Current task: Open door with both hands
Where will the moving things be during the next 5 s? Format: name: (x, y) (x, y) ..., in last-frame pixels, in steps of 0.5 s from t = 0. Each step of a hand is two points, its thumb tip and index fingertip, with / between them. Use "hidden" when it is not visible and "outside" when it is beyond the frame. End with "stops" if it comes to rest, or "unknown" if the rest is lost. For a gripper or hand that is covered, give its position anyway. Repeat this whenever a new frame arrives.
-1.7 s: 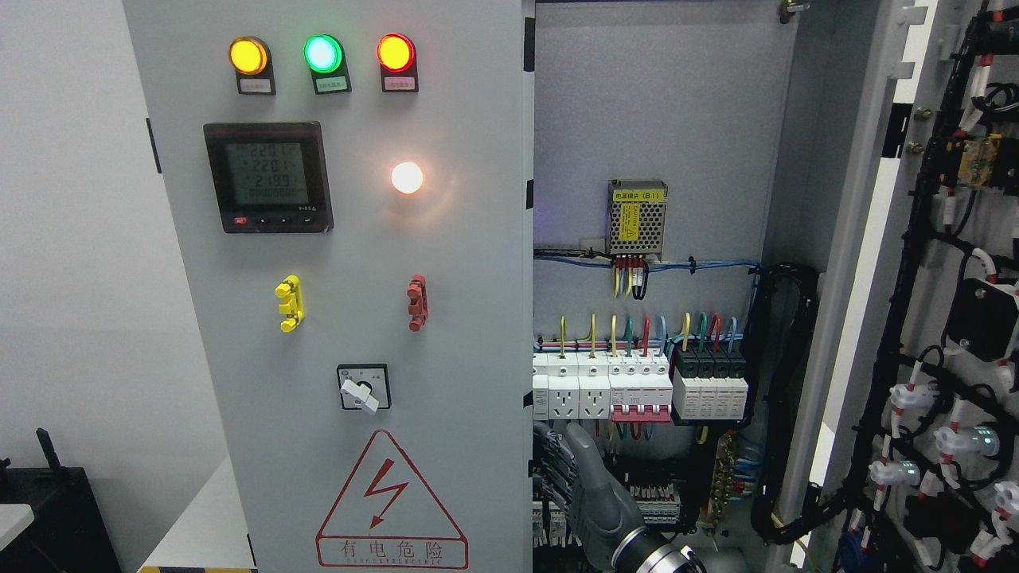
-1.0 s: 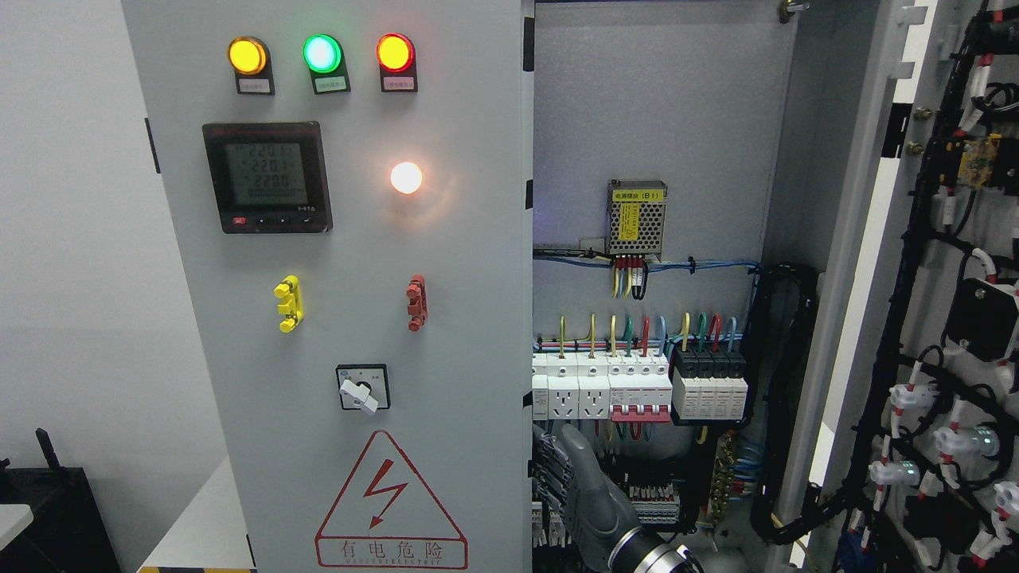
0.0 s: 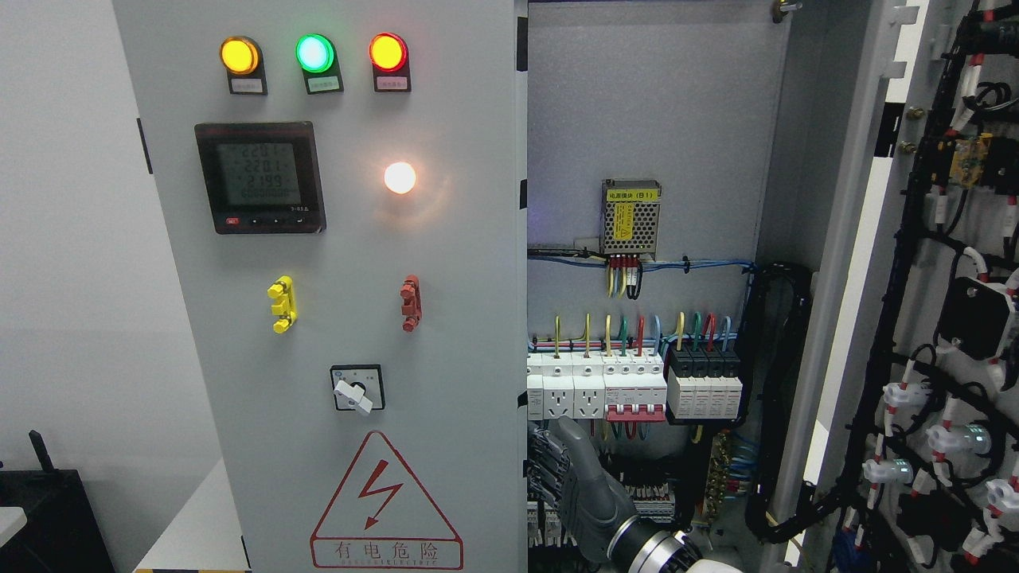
grey cabinet door with indicator lights and meter: (347, 280) (350, 280) (352, 280) (352, 280) (351, 280) (349, 285) (347, 288) (343, 290) (339, 293) (334, 295) (325, 296)
grey five-fingered robot hand: (557, 419)/(517, 425) (559, 419)/(520, 426) (564, 419)/(523, 427) (569, 416)/(525, 425) (570, 415)/(524, 425) (567, 417)/(522, 427) (559, 426)/(519, 439) (552, 431)/(517, 449) (544, 436)/(515, 458) (536, 443)/(510, 470) (525, 463)/(495, 489)

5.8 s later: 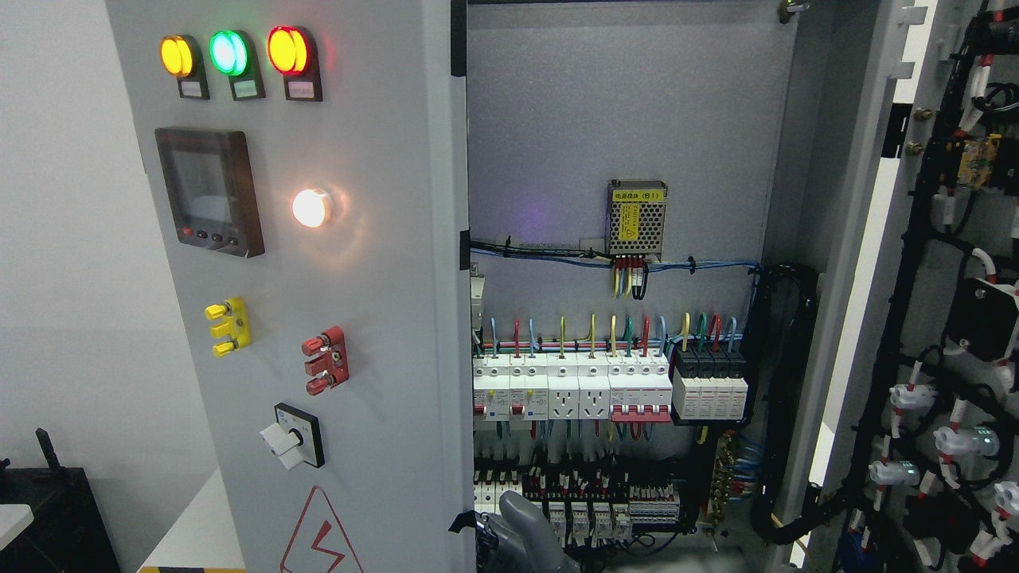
grey cabinet door with indicator lights and meter: (309, 299) (293, 301) (266, 302) (236, 302) (204, 302) (177, 298) (152, 293) (126, 290) (111, 293) (95, 299) (94, 299)
grey five-fingered robot hand: (506, 495)/(470, 519) (484, 512)/(451, 538) (458, 536)/(414, 555) outside outside outside outside outside outside outside outside

